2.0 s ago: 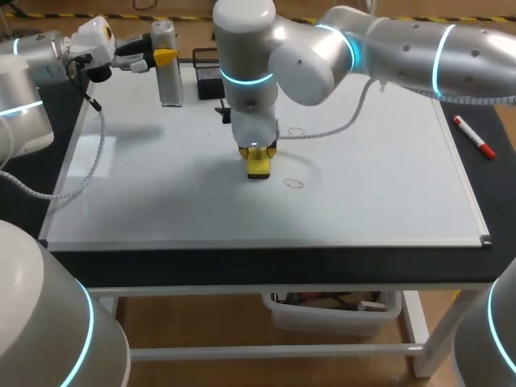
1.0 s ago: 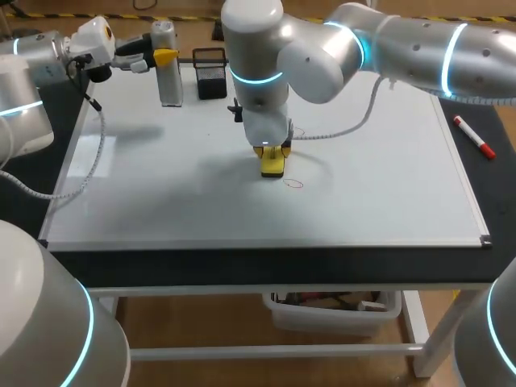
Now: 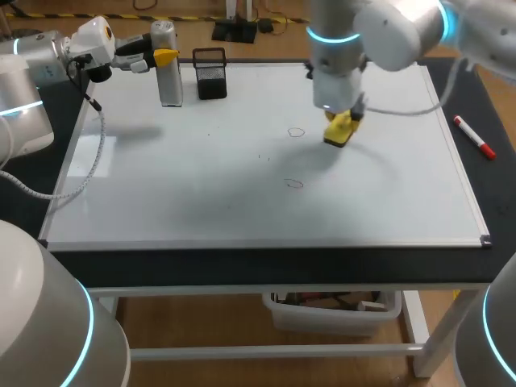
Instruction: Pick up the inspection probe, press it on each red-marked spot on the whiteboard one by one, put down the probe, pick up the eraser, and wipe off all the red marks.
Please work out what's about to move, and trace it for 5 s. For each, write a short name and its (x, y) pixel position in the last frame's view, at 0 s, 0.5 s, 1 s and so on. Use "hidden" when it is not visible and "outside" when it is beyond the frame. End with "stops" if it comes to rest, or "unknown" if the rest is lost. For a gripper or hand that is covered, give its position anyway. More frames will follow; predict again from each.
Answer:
yellow whiteboard eraser: (344, 127) (381, 129) stops
grey inspection probe: (167, 64) (167, 64) (167, 64) (181, 65) (226, 75) (267, 83) (287, 88) (298, 93) stops
robot's left gripper: (170, 43) (170, 43) (170, 43) (186, 43) (233, 56) (274, 62) (299, 69) (307, 73) (308, 77) (304, 78) (303, 79)
robot's right gripper: (346, 123) (384, 126) stops

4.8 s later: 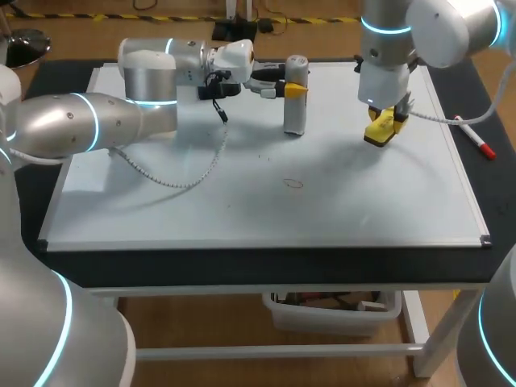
yellow whiteboard eraser: (385, 127) (385, 127) (385, 127) (385, 127) (385, 127) (384, 126) (344, 119) (306, 123) (294, 129) (289, 134) (302, 134)
grey inspection probe: (296, 95) (296, 89) (275, 83) (240, 76) (198, 76) (178, 76) stops
robot's left gripper: (303, 79) (303, 77) (291, 59) (248, 56) (201, 57) (181, 57) stops
robot's right gripper: (388, 125) (388, 125) (388, 125) (388, 125) (388, 125) (387, 123) (348, 115) (307, 120) (294, 126) (289, 131) (296, 133)

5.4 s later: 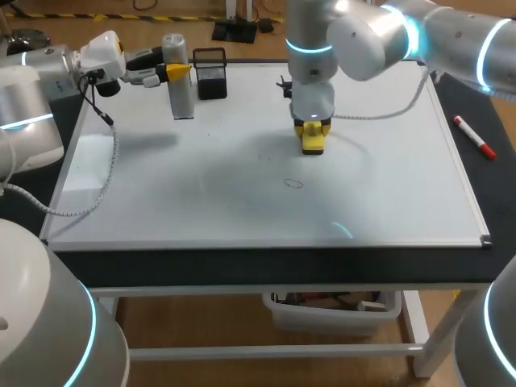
yellow whiteboard eraser: (313, 135) (334, 126) (355, 117) (374, 110) (380, 107) stops
grey inspection probe: (179, 77) (179, 77) (179, 77) (179, 77) (181, 77) (197, 92) (235, 123) (274, 143) (290, 146) stops
robot's left gripper: (181, 57) (181, 57) (181, 57) (181, 57) (181, 57) (196, 68) (244, 107) (285, 126) (300, 127) (304, 130) (304, 130)
robot's right gripper: (314, 133) (327, 129) (352, 114) (378, 106) stops

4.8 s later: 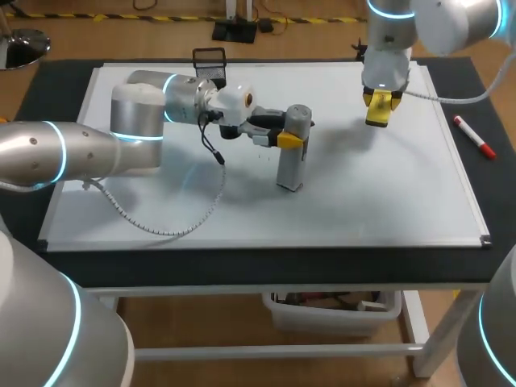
yellow whiteboard eraser: (380, 107) (380, 107) (380, 107) (380, 107) (380, 107) (380, 107) (380, 107) (376, 108) (368, 109) (330, 142) (300, 159)
grey inspection probe: (294, 148) (293, 148) (293, 148) (291, 146) (283, 135) (240, 107) (206, 96) (193, 95) (187, 94) stops
robot's left gripper: (303, 130) (303, 130) (301, 131) (300, 132) (293, 118) (245, 87) (207, 76) (190, 74) stops
robot's right gripper: (382, 104) (382, 104) (382, 104) (382, 104) (382, 104) (382, 104) (382, 104) (382, 104) (370, 105) (332, 138) (296, 163)

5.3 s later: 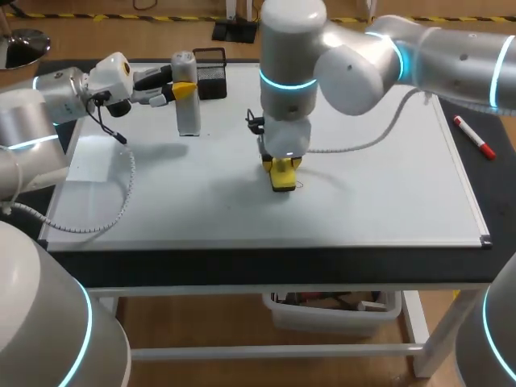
yellow whiteboard eraser: (282, 169) (278, 176) (287, 176) (302, 178) (316, 176) (320, 163) (320, 160) (317, 134) (308, 108) (302, 89) (290, 80)
robot's right gripper: (282, 167) (278, 174) (287, 174) (305, 177) (316, 175) (321, 160) (322, 160) (320, 131) (306, 102) (305, 85) (290, 75)

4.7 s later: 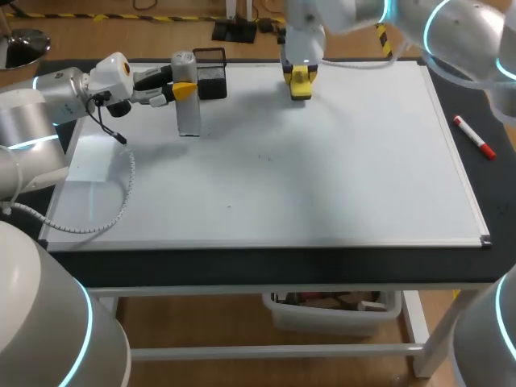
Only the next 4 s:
yellow whiteboard eraser: (300, 82) (283, 78) (278, 81) (272, 84) (269, 86) stops
robot's right gripper: (301, 79) (284, 75) (271, 79) (269, 81) (270, 82) (275, 79) (290, 61) (315, 45) (339, 34)

